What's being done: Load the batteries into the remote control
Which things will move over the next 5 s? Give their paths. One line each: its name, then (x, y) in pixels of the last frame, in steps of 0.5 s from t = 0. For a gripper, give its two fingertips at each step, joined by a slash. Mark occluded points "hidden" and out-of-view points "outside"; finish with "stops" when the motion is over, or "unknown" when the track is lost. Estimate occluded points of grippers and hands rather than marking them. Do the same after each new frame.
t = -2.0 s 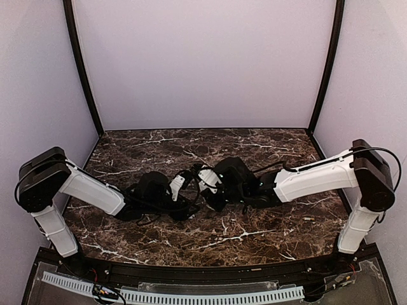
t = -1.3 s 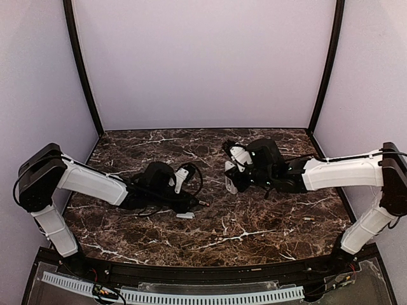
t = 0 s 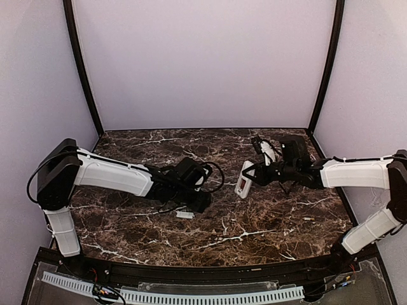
white remote control: (245, 179) (247, 180) (245, 187) (245, 191) (244, 196) (242, 201) (237, 207) (233, 210) (231, 211) stops
small copper-colored battery: hidden (203, 203) (203, 203) (203, 203) (210, 198) (218, 191) (223, 203) (224, 209) stops
left gripper: (210, 203)/(205, 210) (205, 201)/(201, 205) (206, 200)/(202, 203) (206, 201)/(203, 205) (211, 196)/(209, 200) (220, 189)/(217, 193) (225, 201)/(222, 205) (225, 207)/(223, 211) stops
right gripper: (242, 172)/(247, 175) (247, 172)/(251, 175) (245, 178)/(249, 181) (245, 182)/(249, 185) (244, 185)/(248, 189) (243, 190)/(247, 193) (237, 196)/(242, 199) (233, 198)/(238, 202) (231, 199)/(235, 202) stops

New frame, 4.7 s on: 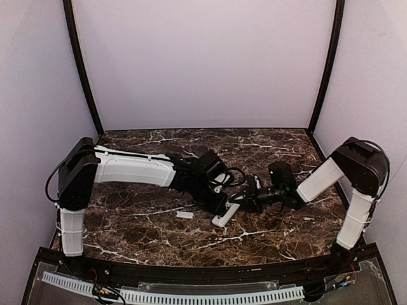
white remote control: (228, 212) (229, 212) (232, 212) (250, 207) (266, 203) (269, 202) (272, 201) (268, 204) (251, 209) (235, 212) (229, 212)
left gripper: (226, 210)/(223, 215) (225, 208)/(221, 213) (224, 206)/(221, 211) (232, 205)/(228, 210) (239, 205)/(236, 210) (249, 210)/(245, 215) (253, 212)/(249, 217) (239, 212)/(234, 218) (223, 208)/(219, 213) (222, 206)/(219, 211) (225, 209)/(222, 214)
right gripper: (229, 200)/(234, 203) (230, 200)/(235, 204) (234, 200)/(238, 203) (251, 195)/(256, 198) (266, 191)/(271, 194) (269, 191)/(273, 193) (273, 191)/(277, 193) (269, 193)/(273, 196) (251, 198)/(256, 200) (235, 201)/(241, 203) (229, 200)/(234, 203)

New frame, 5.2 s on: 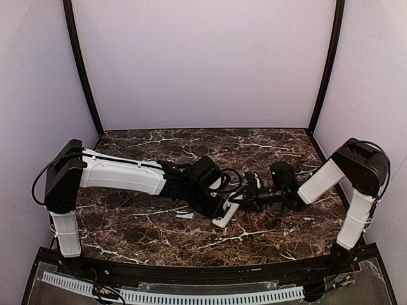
white remote control: (228, 211) (226, 212) (226, 212) (226, 215) (226, 218) (223, 221) (221, 225) stops
small copper-colored battery: (225, 210) (225, 211) (224, 212) (223, 216) (224, 220) hidden hidden hidden hidden hidden hidden
left gripper: (226, 210)/(223, 215) (225, 210)/(222, 215) (225, 210)/(221, 215) (226, 208)/(222, 213) (213, 200)/(215, 217) (220, 220)/(216, 235) (222, 227)/(217, 238) (221, 229)/(217, 238) (222, 229)/(218, 237) (221, 228)/(218, 237) (221, 225)/(218, 234)
right gripper: (228, 200)/(233, 203) (228, 200)/(233, 203) (227, 200)/(232, 203) (227, 203)/(232, 206) (227, 206)/(231, 209) (223, 208)/(228, 211) (221, 211)/(226, 215) stops

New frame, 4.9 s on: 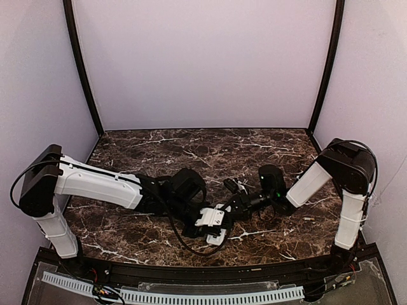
white remote control: (219, 225) (218, 229) (219, 229) (221, 215) (222, 210) (223, 208) (225, 208) (226, 208) (225, 206) (225, 205) (223, 202)
small copper-colored battery: hidden (216, 232) (216, 231) (217, 218) (220, 213) (221, 212) (221, 213) (223, 213) (222, 212) (221, 210) (219, 208)
left gripper: (221, 226)/(218, 234) (222, 220)/(218, 229) (220, 214)/(216, 225) (218, 206)/(215, 210) (221, 209)/(217, 214) (221, 208)/(218, 213) (217, 199)/(215, 202) (222, 200)/(220, 203) (223, 203)/(221, 207) stops
right gripper: (219, 211)/(225, 215) (219, 214)/(224, 218) (220, 215)/(224, 218) (219, 203)/(224, 206) (221, 198)/(226, 201) (223, 197)/(227, 200) (224, 198)/(228, 200) (224, 197)/(228, 199) (224, 195)/(227, 198) (232, 187)/(234, 191) (258, 183)/(259, 186)

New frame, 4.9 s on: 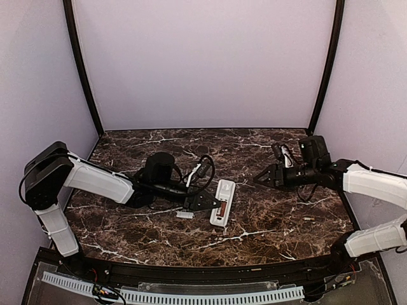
white remote control: (223, 203) (222, 200) (221, 199) (221, 198) (221, 198) (219, 198) (216, 199) (212, 204) (209, 216) stops
small copper-colored battery: (219, 208) (219, 206) (219, 205) (218, 204) (218, 203) (217, 203) (213, 205) (209, 210) (206, 221) stops
small copper-colored battery: (308, 219) hidden (308, 219) (308, 219) (308, 219) (308, 219) (307, 217) hidden hidden (261, 185) (259, 184)
left gripper: (221, 203)/(219, 207) (221, 201)/(219, 205) (220, 200)/(218, 203) (220, 199)/(218, 203) (219, 198)/(218, 202) (218, 198)/(216, 202) (215, 201)/(213, 204) (211, 206)/(209, 209) (208, 216)/(206, 220) (209, 219)/(207, 223) (209, 215)/(206, 219)
right gripper: (254, 179)/(255, 182) (286, 211)/(290, 215) (296, 214)/(303, 220) (298, 210)/(309, 221) (303, 210)/(313, 223) (304, 215)/(311, 221) (303, 214)/(308, 218) (293, 204)/(296, 208) (279, 194)/(282, 197) (265, 186)/(268, 189) (257, 182)/(259, 185)

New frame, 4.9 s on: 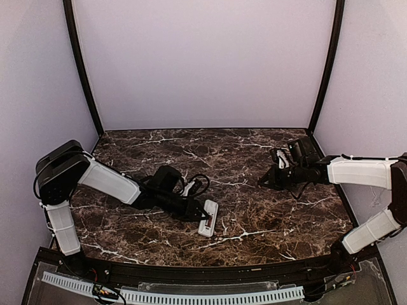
small copper-colored battery: (259, 184) (253, 184) (241, 188) (226, 208) (219, 218) (217, 218) (223, 194) (223, 192) (222, 192) (221, 192) hidden
left gripper: (209, 216)/(207, 220) (207, 204)/(200, 209) (199, 191)/(203, 207) (214, 212)/(210, 229) (216, 214)/(215, 230) (215, 214)/(214, 228) (214, 203)/(211, 218) (217, 197)/(212, 207) (218, 195)/(213, 205) (218, 195)/(213, 205) (223, 194)/(219, 203)
right gripper: (258, 182)/(260, 186) (252, 182)/(254, 185) (240, 187)/(242, 190) (225, 207)/(227, 209) (217, 217)/(219, 220) (216, 216)/(218, 219) (222, 192)/(224, 195) (221, 190)/(224, 194) (220, 190)/(223, 194) stops

